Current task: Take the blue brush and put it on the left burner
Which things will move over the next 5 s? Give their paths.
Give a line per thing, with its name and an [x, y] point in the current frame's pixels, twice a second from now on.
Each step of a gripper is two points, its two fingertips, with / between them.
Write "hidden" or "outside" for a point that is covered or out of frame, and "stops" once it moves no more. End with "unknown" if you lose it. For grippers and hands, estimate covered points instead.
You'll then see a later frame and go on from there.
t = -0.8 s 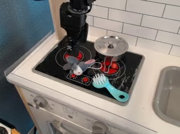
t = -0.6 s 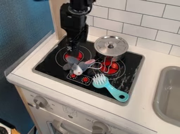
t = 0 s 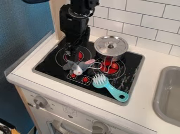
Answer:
blue brush: [109, 87] [109, 87] [109, 87] [110, 87] [110, 87] [111, 86] [114, 84] [105, 85] [98, 76] [95, 76] [94, 72]
gray plush mouse: [77, 66] [77, 66] [77, 66] [77, 66] [77, 66] [77, 66] [77, 66] [77, 66] [77, 66] [76, 66] [74, 63]
black robot gripper: [71, 63]/[76, 58] [84, 82]/[90, 77] [99, 100]/[108, 85] [106, 100]/[115, 85] [110, 100]/[119, 86] [111, 99]/[118, 87] [113, 95]/[118, 88] [107, 95]/[110, 88] [99, 84]/[106, 77] [96, 82]/[104, 75] [95, 76]/[102, 70]

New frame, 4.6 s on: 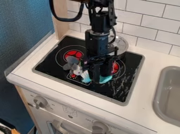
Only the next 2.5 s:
blue brush: [96, 77] [94, 70] [91, 63] [88, 60] [85, 59] [82, 58]
gray plush mouse: [76, 66] [74, 62] [71, 59] [67, 57] [62, 54] [57, 52]
black robot gripper: [96, 83]/[104, 77] [95, 75]/[102, 69] [93, 66]/[100, 61] [88, 59]/[94, 55] [80, 53]/[85, 50] [73, 48]/[78, 46]

